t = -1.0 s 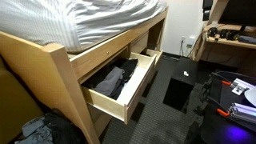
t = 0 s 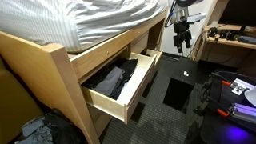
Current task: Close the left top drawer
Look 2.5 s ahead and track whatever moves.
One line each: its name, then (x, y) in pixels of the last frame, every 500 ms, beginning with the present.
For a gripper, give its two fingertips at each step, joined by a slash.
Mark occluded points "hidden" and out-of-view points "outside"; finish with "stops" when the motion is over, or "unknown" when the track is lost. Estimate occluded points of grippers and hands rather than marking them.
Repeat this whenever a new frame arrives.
wooden drawer with dark clothes: (119, 85) (119, 85) (119, 85) (118, 84) (112, 81) (103, 77)
black robot gripper: (180, 53)/(189, 48) (173, 65)/(183, 60) (165, 72)/(175, 68) (155, 72)/(164, 70) (144, 62)/(153, 62) (133, 48)/(141, 52)

